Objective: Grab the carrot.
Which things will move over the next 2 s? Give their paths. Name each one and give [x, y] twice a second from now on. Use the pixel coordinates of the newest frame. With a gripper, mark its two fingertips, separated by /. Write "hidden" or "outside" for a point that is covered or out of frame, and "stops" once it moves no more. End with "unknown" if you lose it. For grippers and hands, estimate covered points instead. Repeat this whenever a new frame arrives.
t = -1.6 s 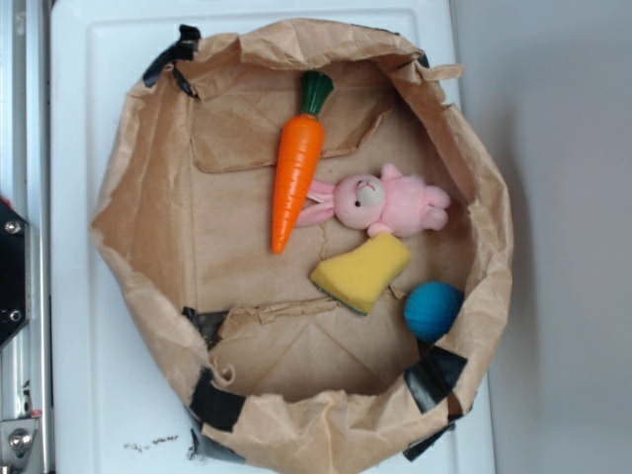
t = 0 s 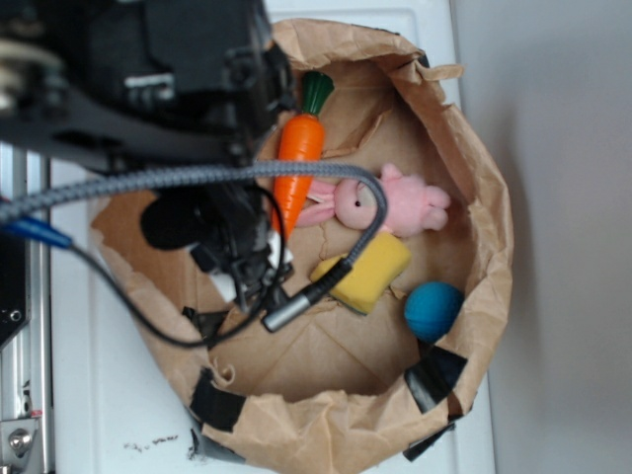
orange toy carrot: [299, 161] [299, 161] [300, 162] [359, 166] [337, 186]
pink plush bunny: [380, 202] [381, 201] [385, 195] [416, 185] [403, 186]
yellow sponge: [361, 272] [361, 272] [361, 272] [391, 270] [377, 271]
black robot gripper: [249, 269]/[148, 161] [320, 241]/[238, 158] [348, 210]/[282, 144] [402, 219]/[333, 149] [376, 248]/[278, 170]

